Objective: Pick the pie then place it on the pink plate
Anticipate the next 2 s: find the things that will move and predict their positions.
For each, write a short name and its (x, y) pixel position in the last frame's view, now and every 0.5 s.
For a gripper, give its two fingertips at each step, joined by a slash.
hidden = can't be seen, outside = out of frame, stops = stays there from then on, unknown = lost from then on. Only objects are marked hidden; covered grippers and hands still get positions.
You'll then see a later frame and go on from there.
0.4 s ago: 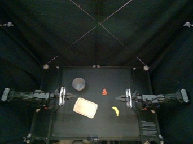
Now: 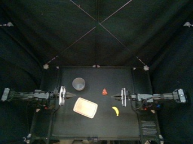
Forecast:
right gripper: (111, 97)/(111, 97) (109, 91)/(110, 87) (104, 94)/(105, 88) (104, 92)/(104, 89) (105, 93)/(103, 90)

